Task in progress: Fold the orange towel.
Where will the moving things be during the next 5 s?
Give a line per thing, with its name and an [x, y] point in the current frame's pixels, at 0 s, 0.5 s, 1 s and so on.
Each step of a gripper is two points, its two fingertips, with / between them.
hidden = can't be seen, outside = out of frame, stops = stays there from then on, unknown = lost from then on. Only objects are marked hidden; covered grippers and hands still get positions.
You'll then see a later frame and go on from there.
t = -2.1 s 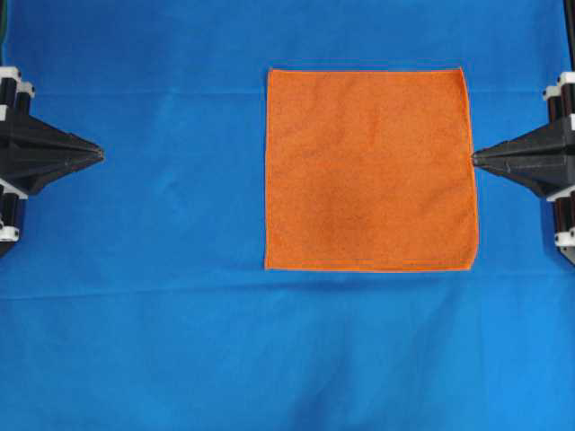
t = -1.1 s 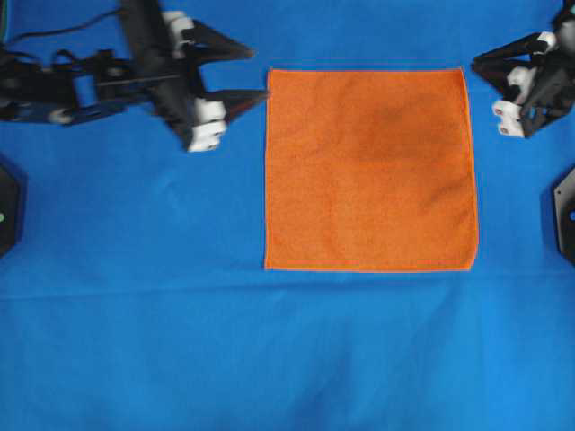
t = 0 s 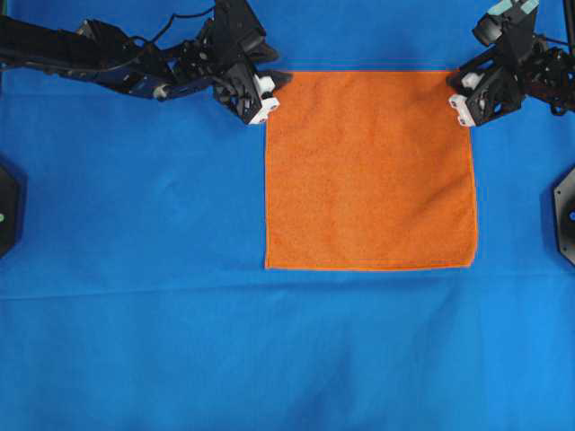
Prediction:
orange towel: [370, 171] [370, 169] [371, 164] [372, 175] [372, 195] [372, 204] [372, 214] stops
robot's left gripper: [283, 53]/[295, 75] [290, 68]/[292, 71] [295, 50]/[296, 53] [296, 84]/[298, 88] [287, 182]/[288, 186] [283, 241]/[283, 246] [285, 235]/[285, 241] [284, 207]/[283, 248] [285, 173]/[286, 214] [292, 160]/[295, 199] [287, 157]/[291, 187]
robot's right gripper: [443, 84]/[467, 63] [450, 78]/[461, 69] [457, 66]/[468, 57] [451, 95]/[461, 85] [469, 169]/[478, 158] [472, 227]/[478, 214] [465, 236]/[470, 223] [449, 248]/[464, 205] [449, 203]/[469, 160] [453, 187]/[477, 146] [452, 185]/[469, 155]

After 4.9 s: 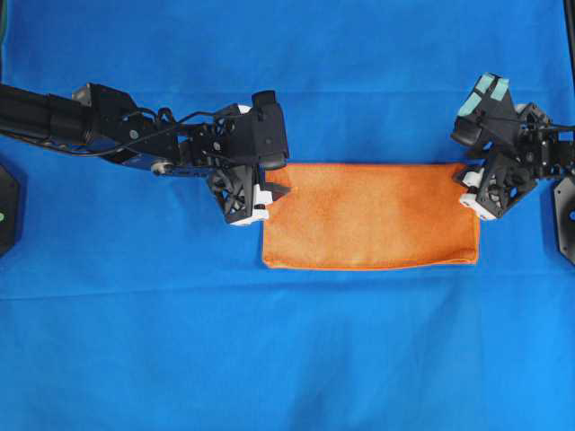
orange towel: [371, 215] [369, 212] [369, 197] [378, 170] [381, 163] [371, 138] [356, 128] [381, 134] [386, 139] [347, 154] [332, 154]
robot's left gripper: [286, 156]/[290, 191] [288, 169]/[289, 173] [287, 156]/[288, 160] [285, 151]/[286, 156] [297, 179]/[297, 184] [338, 216]/[338, 221] [359, 218]/[359, 223] [408, 221]/[407, 226] [419, 230]/[418, 235] [331, 236]/[331, 241] [317, 235]/[316, 240]
robot's right gripper: [450, 188]/[472, 150] [455, 178]/[462, 165] [457, 159]/[465, 145] [474, 144]/[482, 128] [464, 115]/[473, 99] [391, 44]/[401, 29] [340, 20]/[350, 4] [382, 26]/[392, 11] [389, 35]/[399, 20] [311, 50]/[319, 34] [302, 53]/[309, 36]

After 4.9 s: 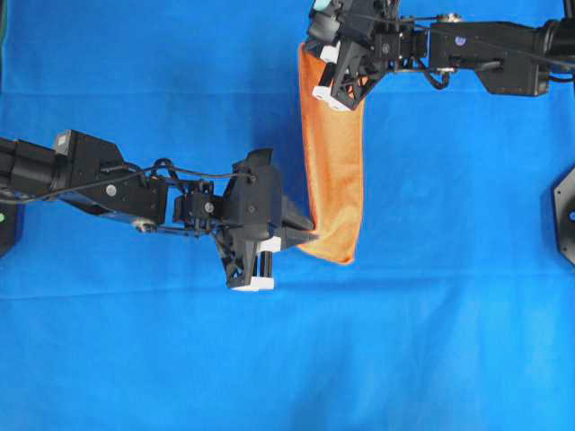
orange towel: [333, 154] [327, 154] [320, 157] [310, 162] [310, 162] [310, 162] [310, 162] [310, 162] [311, 161] [311, 159] [312, 149]
robot's left gripper: [317, 235]/[317, 240] [320, 220]/[319, 256] [289, 199]/[287, 238] [223, 149]/[223, 190] [175, 122]/[178, 163] [182, 123]/[184, 163] [248, 73]/[260, 127] [274, 39]/[295, 85] [269, 38]/[290, 76] [280, 60]/[282, 64] [282, 54]/[284, 58]
robot's right gripper: [303, 51]/[310, 35] [298, 73]/[318, 22] [314, 66]/[334, 15] [378, 101]/[397, 45] [412, 155]/[424, 99] [408, 159]/[419, 103] [385, 100]/[409, 50] [351, 81]/[377, 40] [347, 93]/[372, 56] [351, 82]/[359, 69] [354, 77]/[363, 64]

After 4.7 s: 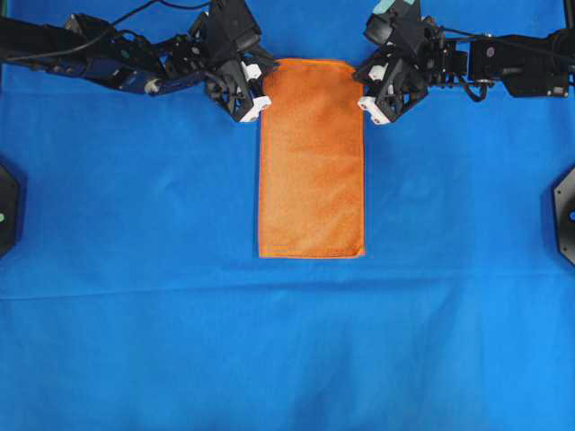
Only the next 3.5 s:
orange towel: [312, 159] [313, 142] [314, 129] [316, 129] [315, 163] [315, 168] [315, 172] [315, 175]
robot's left gripper: [280, 60]/[282, 64] [285, 38]/[287, 42] [283, 23]/[285, 27] [279, 48]/[281, 53] [277, 144]/[277, 150] [273, 198]/[273, 203] [274, 189]/[274, 213] [259, 170]/[258, 210]
robot's right gripper: [351, 82]/[359, 70] [356, 62]/[365, 50] [356, 46]/[365, 33] [359, 58]/[368, 43] [362, 146]/[368, 129] [364, 192]/[369, 176] [357, 203]/[364, 177] [354, 204]/[366, 154]

